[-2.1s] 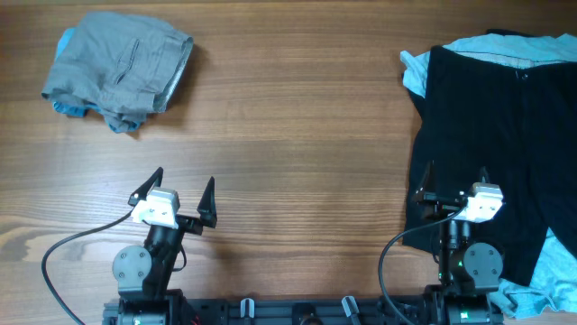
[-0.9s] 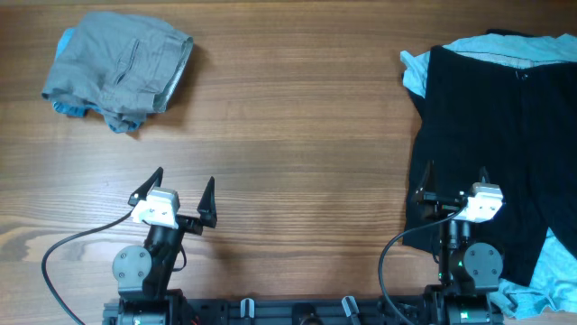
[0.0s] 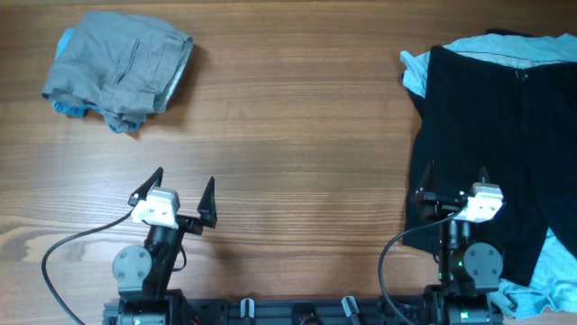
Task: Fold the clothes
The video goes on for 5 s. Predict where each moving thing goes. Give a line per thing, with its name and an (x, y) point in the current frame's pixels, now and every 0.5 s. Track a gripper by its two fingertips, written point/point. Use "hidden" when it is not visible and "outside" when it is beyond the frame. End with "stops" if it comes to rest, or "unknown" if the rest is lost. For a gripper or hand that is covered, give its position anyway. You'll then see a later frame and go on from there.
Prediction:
black shorts: (505, 158) (505, 158) (505, 158) (505, 158) (505, 158) (505, 158) (505, 159) (505, 159) (500, 156) (425, 118) (362, 139)
robot's left gripper: (163, 169)/(210, 178) (163, 169)/(210, 178) (162, 158)/(213, 176) (154, 95)/(204, 105) (184, 85)/(225, 96) (188, 92)/(228, 102) (189, 94)/(228, 104) (189, 94)/(228, 104) (185, 91)/(225, 100) (126, 77)/(175, 81) (179, 81)/(214, 88)
robot's right gripper: (431, 161)/(482, 168) (432, 161)/(482, 168) (395, 173)/(434, 163) (388, 107)/(433, 103) (424, 65)/(452, 75) (434, 81)/(451, 85) (440, 93)/(445, 94) (439, 94)/(452, 96) (460, 83)/(460, 83) (260, 98)/(275, 86) (327, 61)/(369, 52)

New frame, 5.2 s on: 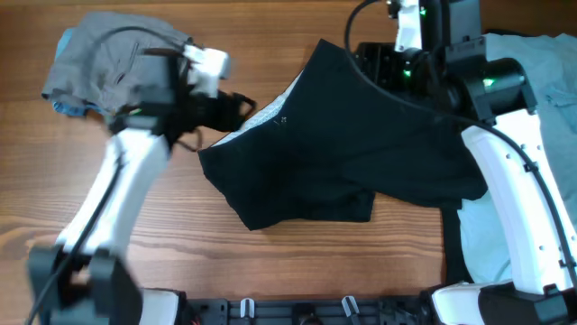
black shorts: (341, 146) (309, 135) (274, 121) (264, 115) (266, 114) (266, 114) (266, 114) (269, 115) (271, 117) (273, 124) (268, 131)
robot's left gripper: (232, 99)/(257, 108) (271, 134)/(272, 134) (176, 100)/(182, 96) (194, 105)/(210, 100) (212, 108)/(238, 105) (181, 92)/(221, 89) (177, 109)/(218, 106) (177, 110)/(218, 107) (177, 111)/(218, 108) (173, 116)/(216, 112) (204, 145)/(204, 145)
robot's right gripper: (352, 63)/(394, 61) (355, 74)/(397, 75) (353, 105)/(389, 109) (353, 117)/(354, 117) (385, 42)/(393, 47) (321, 120)/(341, 119) (295, 177)/(317, 171) (290, 162)/(311, 155) (315, 178)/(315, 177) (379, 156)/(425, 151) (355, 137)/(377, 137)

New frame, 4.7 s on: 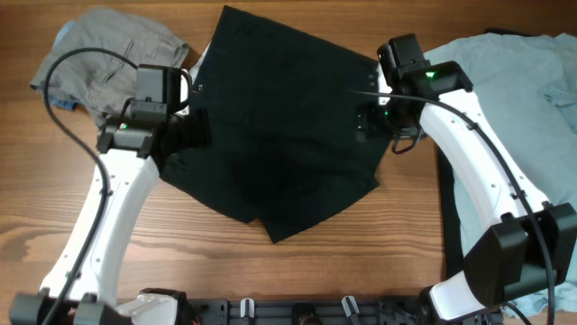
black shorts: (274, 129) (264, 133) (258, 135) (259, 135) (261, 132) (262, 132) (266, 131) (279, 130) (291, 128) (295, 134) (296, 141)
robot's left gripper: (182, 127)/(205, 125) (198, 155)/(198, 155) (165, 154)/(170, 150) (196, 133)/(205, 131) (198, 133)/(221, 129) (218, 201)/(237, 197) (229, 188)/(252, 184) (226, 168)/(251, 165) (208, 152)/(240, 149) (190, 155)/(222, 149) (180, 156)/(212, 148)
robot's right gripper: (359, 128)/(396, 126) (357, 149)/(376, 150) (337, 171)/(357, 169) (366, 125)/(366, 125) (398, 60)/(405, 62) (385, 87)/(406, 90) (338, 197)/(360, 197) (367, 189)/(367, 189) (366, 172)/(393, 179) (316, 236)/(342, 233) (373, 249)/(374, 249)

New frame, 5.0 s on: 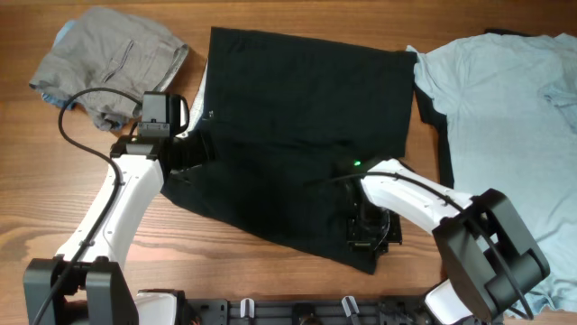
black shorts: (296, 141) (297, 143) (297, 143) (298, 143) (298, 143) (303, 143) (294, 132) (269, 112) (261, 105) stops
robot's left gripper: (180, 156)/(212, 148) (177, 186)/(208, 176) (167, 199)/(188, 184) (180, 186)/(181, 186) (180, 186)/(181, 186) (183, 185)/(183, 185) (166, 168)/(166, 168) (145, 115)/(146, 115) (143, 85)/(143, 85) (149, 80)/(150, 79) (158, 81)/(160, 80)
robot's right gripper: (373, 249)/(374, 249) (358, 228)/(390, 232) (342, 221)/(374, 226) (347, 247)/(384, 258) (346, 253)/(372, 264) (355, 263)/(356, 264) (350, 211)/(351, 211) (371, 125)/(372, 126) (344, 77)/(345, 77) (357, 76)/(394, 86) (339, 76)/(362, 79)

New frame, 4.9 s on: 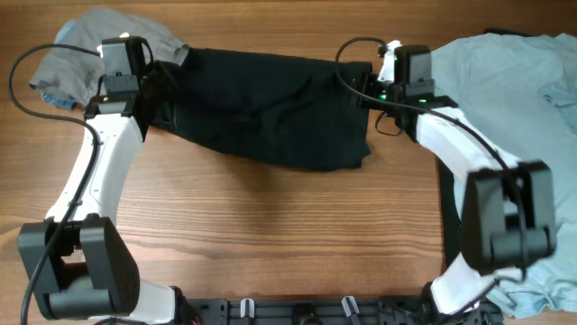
black shorts: (263, 106) (263, 106) (266, 103) (267, 103) (265, 104) (265, 104) (294, 112) (329, 122) (325, 126) (306, 135) (291, 143)
robot's left gripper: (158, 81)/(160, 80) (158, 81)/(160, 80) (156, 72)/(158, 71) (162, 56)/(167, 52) (148, 99)/(181, 79) (145, 116)/(181, 96) (154, 124)/(188, 105) (206, 108)/(233, 108) (212, 162)/(212, 162) (179, 176)/(190, 172) (238, 110)/(238, 110)
robot's right gripper: (348, 77)/(371, 81) (328, 69)/(338, 70) (358, 66)/(358, 66) (373, 58)/(374, 58) (369, 111)/(390, 122) (338, 127)/(359, 131) (417, 132)/(441, 142) (411, 100)/(428, 105) (393, 120)/(411, 125) (360, 154)/(361, 154) (371, 169)/(371, 169)

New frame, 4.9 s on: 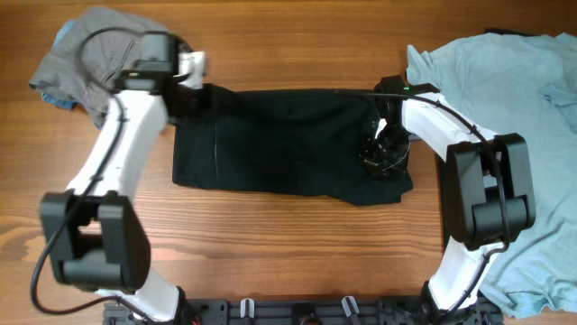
black shorts: (291, 143) (291, 143) (291, 140) (289, 140) (289, 139) (313, 140) (326, 140) (326, 142) (313, 147) (319, 150) (324, 153)
robot's left gripper: (215, 110)/(217, 110) (261, 79)/(267, 80) (201, 103)/(222, 100) (186, 164)/(209, 158) (198, 160)/(198, 160) (179, 162)/(179, 161) (219, 177)/(237, 170) (223, 191)/(223, 191) (188, 181)/(201, 174) (188, 154)/(213, 143) (222, 144)/(244, 139)
robot's right gripper: (371, 169)/(371, 169) (370, 167)/(371, 167) (372, 162)/(397, 167) (388, 178)/(422, 193) (388, 181)/(392, 185) (436, 162)/(436, 162) (438, 160)/(438, 160) (436, 169)/(437, 170) (424, 169)/(451, 183) (390, 125)/(392, 126) (367, 157)/(368, 157)

